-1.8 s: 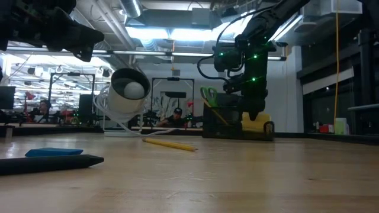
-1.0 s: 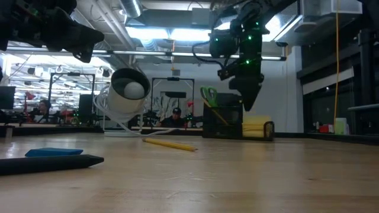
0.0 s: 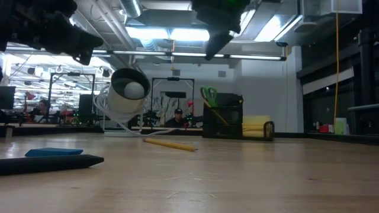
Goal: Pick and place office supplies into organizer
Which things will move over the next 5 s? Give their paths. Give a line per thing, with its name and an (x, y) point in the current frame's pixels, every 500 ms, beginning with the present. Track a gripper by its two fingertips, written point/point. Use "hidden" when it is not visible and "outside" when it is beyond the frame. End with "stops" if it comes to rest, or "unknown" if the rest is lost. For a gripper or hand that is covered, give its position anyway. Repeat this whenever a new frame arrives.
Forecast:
blue eraser: (54, 153) (54, 153) (54, 153) (54, 153) (54, 153) (54, 153) (55, 153) (64, 142) (96, 89) (134, 64) (162, 55)
robot's left gripper: (102, 41)/(102, 41) (100, 48)/(100, 47) (97, 67)/(89, 63) (86, 103)/(69, 100) (62, 134)/(26, 133) (70, 148)/(38, 150) (59, 160)/(31, 165) (53, 158)/(40, 160) (79, 98)/(69, 96) (136, 61)/(132, 62) (163, 52)/(162, 54)
robot's right gripper: (208, 61)/(208, 61) (185, 84)/(185, 84) (183, 81)/(183, 81) (200, 61)/(200, 61) (200, 57)/(200, 57) (202, 44)/(202, 45) (203, 42)/(203, 42) (204, 43)/(204, 44) (201, 35)/(201, 36) (200, 19)/(199, 27) (188, 17)/(189, 31)

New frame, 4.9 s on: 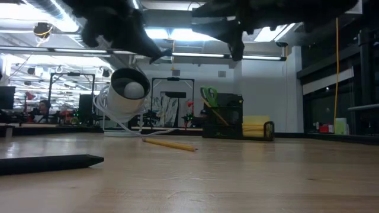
blue eraser: (160, 56) (168, 49) (171, 45) (172, 44) (171, 43) (174, 50) (190, 83) (207, 100) (218, 111) (219, 114) (220, 117)
robot's left gripper: (159, 55)/(158, 56) (169, 44)/(169, 46) (171, 41)/(171, 43) (172, 41)/(171, 43) (171, 39)/(170, 43) (153, 19)/(150, 21) (134, 18)/(130, 17) (126, 29)/(122, 27) stops
robot's right gripper: (191, 15)/(192, 28) (176, 31)/(179, 43) (174, 38)/(178, 49) (175, 43)/(176, 44) (175, 41)/(176, 42) (176, 43)/(176, 45) (191, 79)/(192, 80) (209, 98)/(210, 98) (221, 108)/(222, 108) (221, 114)/(222, 114) (219, 119)/(220, 120)

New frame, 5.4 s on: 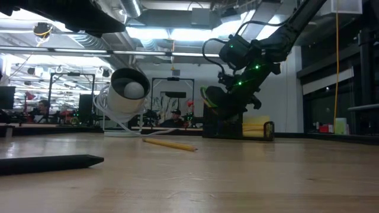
yellow pencil: (170, 144) (170, 144) (170, 144) (170, 144) (170, 144) (170, 144) (170, 144) (170, 144) (174, 144) (178, 143) (185, 125)
robot's left gripper: (124, 28)/(124, 28) (124, 28)/(124, 28) (123, 33)/(122, 32) (116, 33)/(116, 33) (114, 31)/(114, 31) (102, 35)/(102, 35) stops
robot's right gripper: (217, 119)/(222, 120) (211, 112)/(216, 112) (184, 86)/(186, 87) (176, 74)/(176, 74) (157, 94)/(158, 94) (152, 121)/(156, 122) (149, 129)/(157, 129) (152, 145)/(160, 144) (158, 152)/(162, 152) (160, 152)/(162, 152) (164, 137)/(165, 138)

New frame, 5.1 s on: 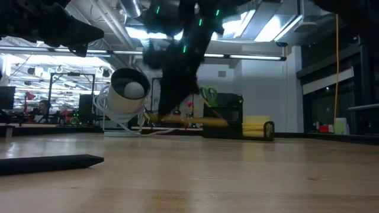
yellow pencil: (187, 120) (169, 138) (160, 139) stops
robot's left gripper: (103, 33)/(102, 33) (102, 34)/(102, 34) (102, 34)/(102, 34) (102, 35)/(102, 35) (102, 38)/(102, 38) (101, 44)/(100, 44) (99, 51)/(99, 51) stops
robot's right gripper: (160, 120)/(161, 120) (167, 63)/(167, 63) (173, 78)/(174, 79) (165, 69)/(165, 69) (157, 88)/(157, 88) (147, 103)/(149, 104) (143, 119)/(147, 120) (148, 140)/(152, 139) (154, 143)/(158, 143) stops

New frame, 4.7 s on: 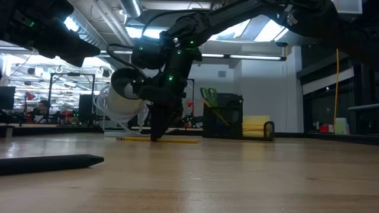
yellow pencil: (158, 140) (158, 140) (156, 140) (156, 133) (156, 126) (156, 119) (157, 97) (162, 79) (172, 65) (183, 55) (176, 118)
robot's right gripper: (154, 144)/(157, 144) (154, 145)/(156, 145) (154, 145)/(154, 145) (152, 144)/(153, 144) (152, 139)/(153, 139) (150, 118)/(151, 118) (151, 100)/(152, 101) (157, 75)/(157, 76) (167, 66)/(168, 66) (180, 54)/(180, 55) (186, 35)/(186, 35)

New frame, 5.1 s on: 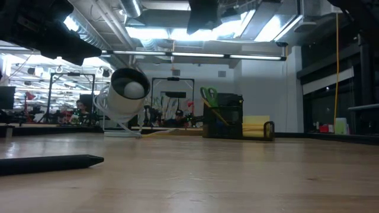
yellow pencil: (174, 134) (155, 141) (129, 145) (92, 151) (56, 156) (58, 156) (59, 155) (65, 153) (73, 150) (80, 147) (136, 86)
robot's left gripper: (100, 52)/(100, 52) (108, 67)/(108, 67) (95, 93)/(95, 93) (74, 106)/(65, 106) (21, 132)/outside (7, 142)/outside (25, 144)/outside (22, 161)/outside (22, 162)/(10, 164) (29, 154)/(27, 155) (102, 98)/(101, 98)
robot's right gripper: (188, 34)/(188, 35) (186, 45)/(186, 46) (183, 56)/(183, 56) (182, 54)/(182, 55) (180, 46)/(180, 47) (180, 44)/(180, 45) (180, 44)/(180, 45) (180, 45)/(180, 45) (180, 46)/(180, 46) (180, 47)/(180, 48) (181, 43)/(181, 43)

